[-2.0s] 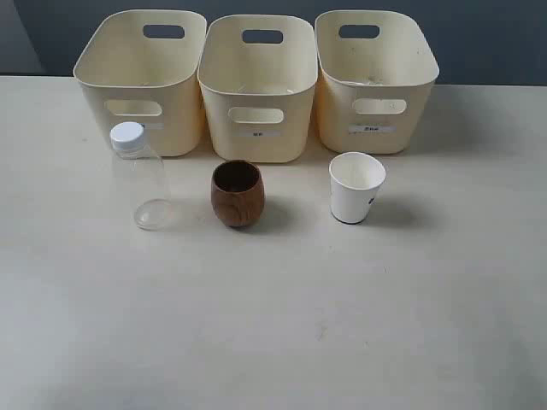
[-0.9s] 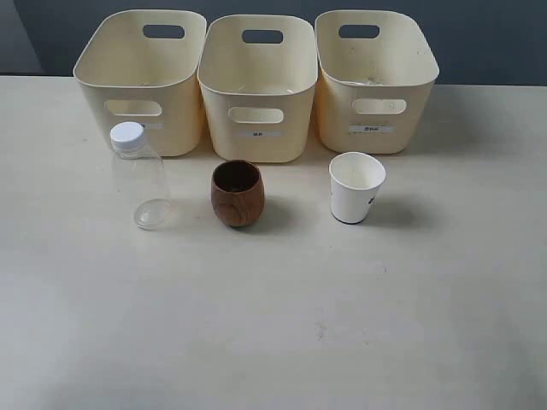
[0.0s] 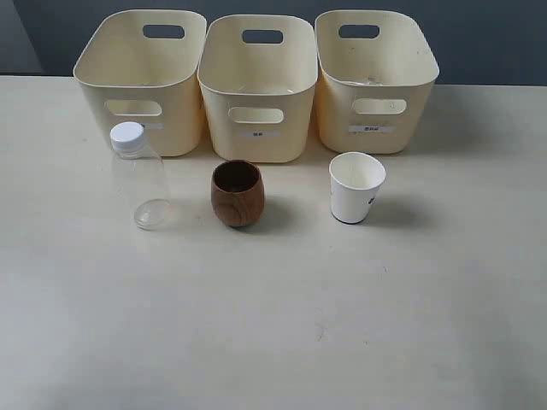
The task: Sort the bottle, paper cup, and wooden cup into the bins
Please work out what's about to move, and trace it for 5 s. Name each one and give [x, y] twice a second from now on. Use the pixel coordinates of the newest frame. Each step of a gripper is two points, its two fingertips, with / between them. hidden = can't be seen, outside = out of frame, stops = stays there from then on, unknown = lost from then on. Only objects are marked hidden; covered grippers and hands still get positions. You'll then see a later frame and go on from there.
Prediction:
black robot gripper: outside outside outside outside outside outside [509, 269]/[515, 257] outside [495, 10]/[497, 2] [344, 99]/[349, 75] [261, 127]/[262, 107]

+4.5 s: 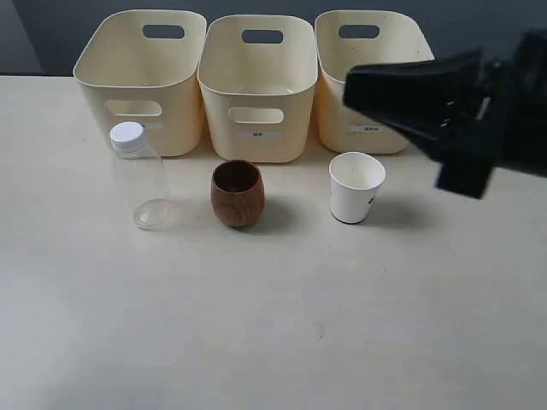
clear plastic bottle with white cap: [140, 177] [140, 177] [140, 177] [140, 177] [140, 177] [140, 177] [140, 177] [140, 177] [138, 165] [121, 122] [155, 92]
black robot gripper: [344, 99]/[349, 75] [261, 127]/[262, 107] [178, 156]/[174, 138] [125, 176]/[115, 157] [115, 185]/[99, 157] [118, 178]/[103, 147] [117, 175]/[107, 145] [112, 178]/[106, 151] [99, 160]/[106, 133] [79, 106]/[88, 78] [117, 68]/[127, 45]

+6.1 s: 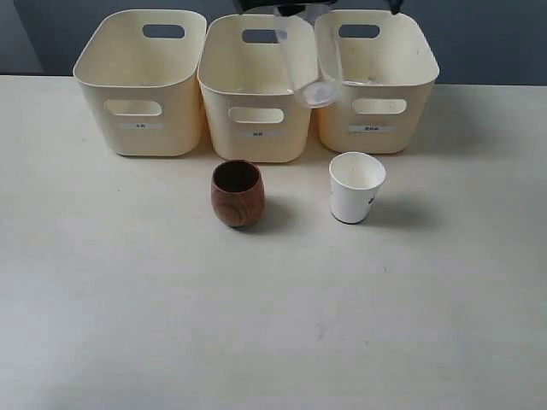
clear plastic bottle with white cap: [307, 49] [379, 18] [379, 28] [360, 49] [357, 65] [368, 69] [360, 69] [350, 69] [352, 70] [356, 81] [359, 92]
black robot gripper: [284, 12]/[299, 2] outside [366, 9]/[376, 1] [352, 15]/[360, 4] [366, 29]/[364, 11] [424, 8]/[429, 3] [476, 23]/[469, 16] [515, 45]/[494, 34] [509, 58]/[486, 44] [488, 56]/[469, 44] [493, 57]/[468, 26]

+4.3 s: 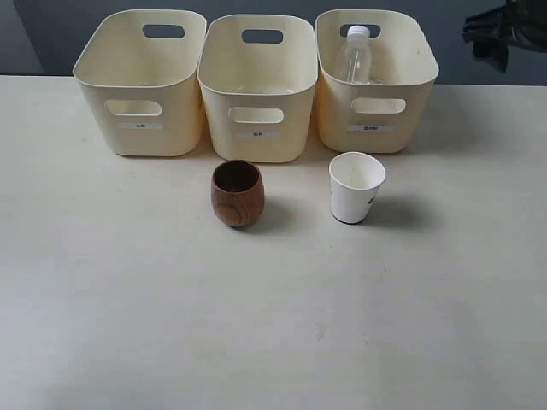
clear plastic bottle with white cap: [354, 71] [359, 92] stops
black robot gripper: [501, 70]/[479, 53] [474, 40]/[458, 33] [522, 81]/[484, 20] [479, 120]/[491, 93] [475, 123]/[493, 98] [431, 130]/[476, 112] [377, 142]/[442, 127] [359, 152]/[408, 127] [418, 163]/[389, 106] [409, 162]/[383, 119] [391, 169]/[367, 138]

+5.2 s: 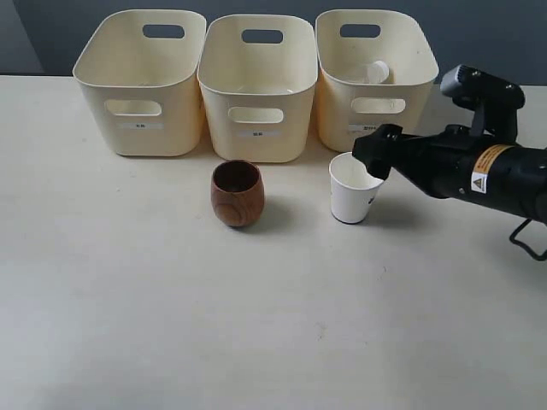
white paper cup: [356, 187] [356, 187] [356, 187] [356, 187] [356, 187] [355, 187] [358, 187] [344, 151] [303, 68] [273, 24] [260, 28]
black robot gripper: [379, 176]/[355, 150] [365, 179]/[345, 158] [367, 185]/[348, 165] [369, 188]/[351, 169] [369, 188]/[351, 169] [367, 191]/[351, 171] [371, 191]/[354, 169] [360, 153]/[340, 133] [323, 69]/[305, 51] [294, 20]/[273, 1] [276, 24]/[256, 5]

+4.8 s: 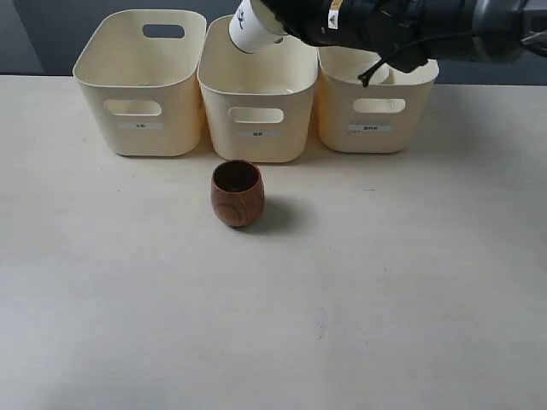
white paper cup: [258, 20] [262, 40] [268, 96] [253, 87] [249, 84] stops
black robot gripper: [279, 19]/[261, 0] [272, 31]/[249, 12] [279, 50]/[254, 22] [296, 66]/[260, 44] [312, 84]/[255, 63] [291, 115]/[236, 95] [278, 145]/[234, 146] [272, 170]/[236, 176] [268, 165]/[232, 171] [268, 170]/[232, 173] [268, 180]/[237, 181]

